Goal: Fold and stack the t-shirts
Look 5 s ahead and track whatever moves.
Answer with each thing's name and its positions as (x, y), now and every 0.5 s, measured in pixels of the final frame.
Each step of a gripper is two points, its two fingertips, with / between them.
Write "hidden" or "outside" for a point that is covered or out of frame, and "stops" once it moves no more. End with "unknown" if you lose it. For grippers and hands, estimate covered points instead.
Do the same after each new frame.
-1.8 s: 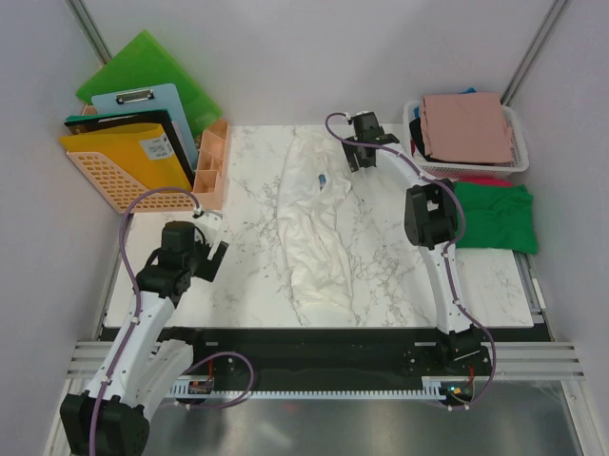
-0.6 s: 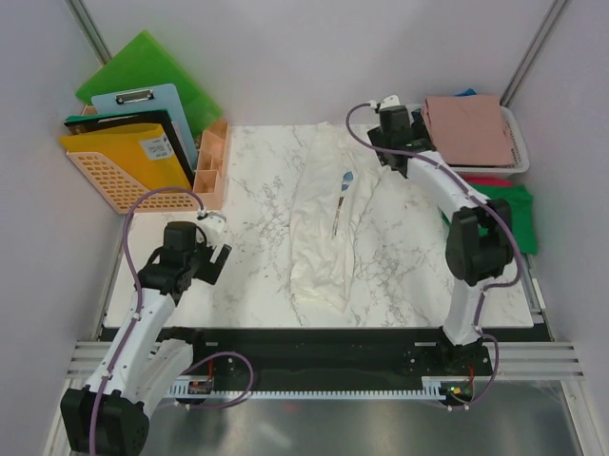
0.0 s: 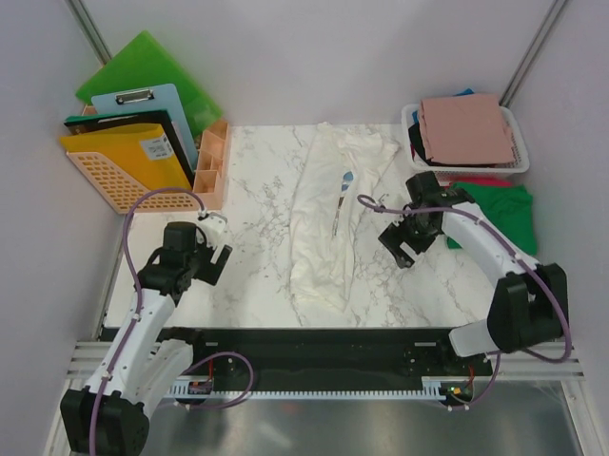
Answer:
white t-shirt: (331, 210) (331, 210) (331, 210) (331, 210) (331, 210) (331, 211) (330, 214) (329, 218) (327, 223) stops
robot's right gripper: (399, 264)/(417, 242) (363, 289)/(370, 264) (324, 310)/(327, 288) (321, 295)/(321, 292) (318, 305)/(318, 303) (323, 294)/(324, 284) (325, 293)/(325, 293) (323, 304)/(323, 304) (309, 315)/(309, 315) (300, 327)/(296, 299) (321, 238)/(337, 211)

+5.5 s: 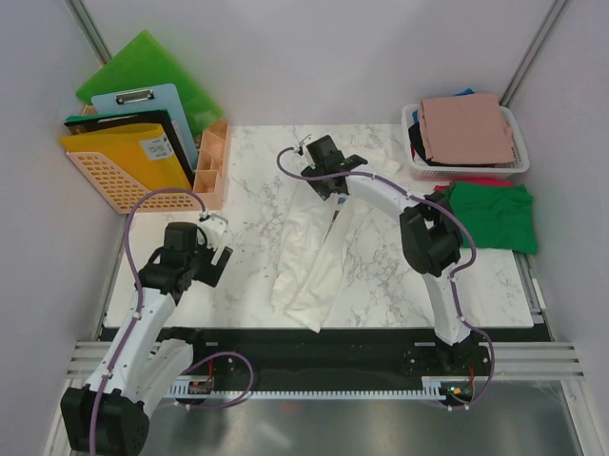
robot's right gripper: (327, 190)/(344, 174) (344, 199)/(363, 186) (346, 203)/(358, 194) (351, 197)/(351, 197) (346, 196)/(359, 187) (343, 188)/(354, 180) (345, 189)/(354, 182) (354, 188)/(354, 188) (354, 186)/(354, 186) (348, 175)/(348, 175) (331, 186)/(332, 185)

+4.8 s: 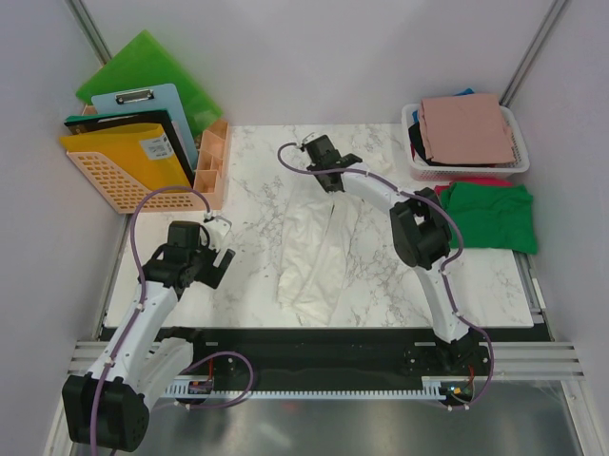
white t-shirt: (325, 221) (325, 221) (325, 223) (324, 223) (326, 223) (329, 222) (335, 222) (339, 218) stops
robot's left gripper: (189, 257)/(217, 273) (189, 257)/(217, 273) (189, 257)/(217, 273) (189, 258)/(218, 273) (189, 259)/(218, 275) (189, 259)/(218, 275) (189, 260)/(218, 275) (190, 261)/(218, 276) (229, 248)/(250, 271) (286, 249)/(299, 270) (299, 239)/(311, 261)
robot's right gripper: (335, 181)/(335, 181) (330, 198)/(351, 182) (356, 179)/(379, 167) (377, 179)/(377, 179) (375, 161)/(375, 161) (381, 165)/(381, 165) (400, 157)/(400, 157) (410, 146)/(410, 146) (388, 164)/(419, 153) (421, 202)/(454, 191) (422, 206)/(456, 196)

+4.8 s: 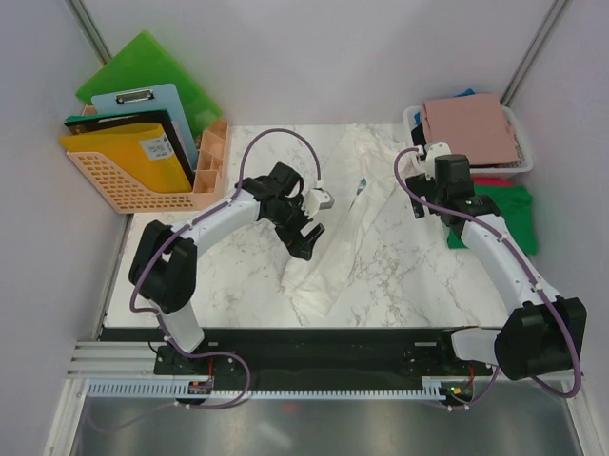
robot's left gripper: (298, 237)/(310, 259) (284, 252)/(299, 273) (283, 258)/(299, 277) (286, 273)/(294, 282) (276, 277)/(287, 288) (279, 284)/(286, 290) (288, 290)/(288, 290) (311, 284)/(312, 286) (306, 279)/(311, 290) (293, 242)/(301, 260) (275, 277)/(282, 293)
robot's right gripper: (422, 203)/(456, 193) (420, 206)/(453, 196) (420, 207)/(453, 197) (419, 208)/(453, 198) (417, 211)/(450, 201) (417, 211)/(450, 201) (417, 212)/(449, 202) (417, 218)/(448, 207) (415, 222)/(446, 210) stops

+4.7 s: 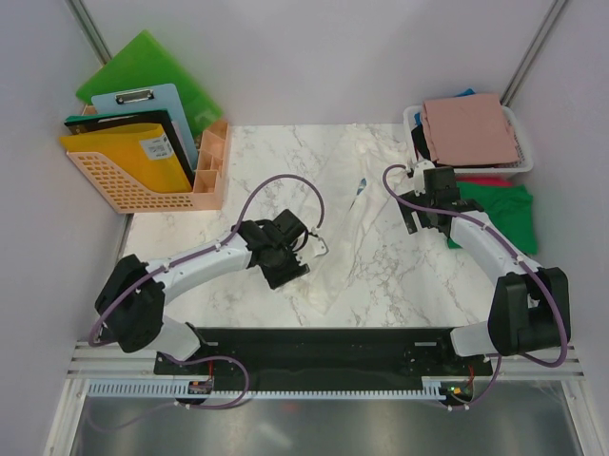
white t-shirt: (342, 214) (342, 214) (342, 214) (342, 214) (342, 214) (342, 214) (342, 214) (342, 214) (342, 214) (343, 215) (333, 235)
robot's left gripper: (275, 267)/(283, 284) (279, 277)/(285, 293) (297, 262)/(304, 278) (297, 264)/(304, 280) (297, 279)/(297, 279) (307, 279)/(307, 279) (327, 289)/(327, 289) (274, 204)/(286, 220) (210, 215)/(232, 229) (202, 215)/(225, 228) (203, 217)/(226, 230)
robot's right gripper: (413, 223)/(444, 211) (413, 224)/(443, 212) (413, 224)/(443, 213) (413, 225)/(443, 213) (412, 227)/(441, 215) (411, 228)/(440, 216) (410, 230)/(440, 218) (394, 226)/(421, 210) (332, 259)/(347, 234) (301, 263)/(313, 239) (298, 294)/(301, 267)

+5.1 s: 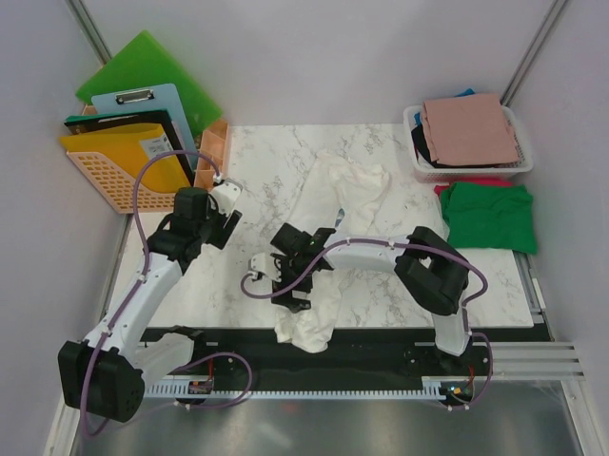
white t-shirt: (329, 243) (330, 253) (330, 253) (330, 253) (329, 253) (325, 248) (316, 222) (317, 217) stops
robot's left gripper: (203, 216)/(226, 230) (205, 219)/(227, 232) (200, 218)/(223, 231) (201, 223)/(224, 236) (203, 227)/(225, 240) (205, 236)/(227, 249) (203, 240)/(225, 253) (204, 242)/(226, 255) (210, 242)/(232, 256) stops
robot's right gripper: (295, 311)/(292, 282) (316, 320)/(310, 290) (320, 224)/(340, 196) (335, 178)/(360, 162) (343, 191)/(369, 182) (336, 195)/(360, 186) (326, 165)/(351, 157) (335, 160)/(361, 152) (361, 180)/(389, 158) (366, 290)/(376, 260) (345, 312)/(349, 285)

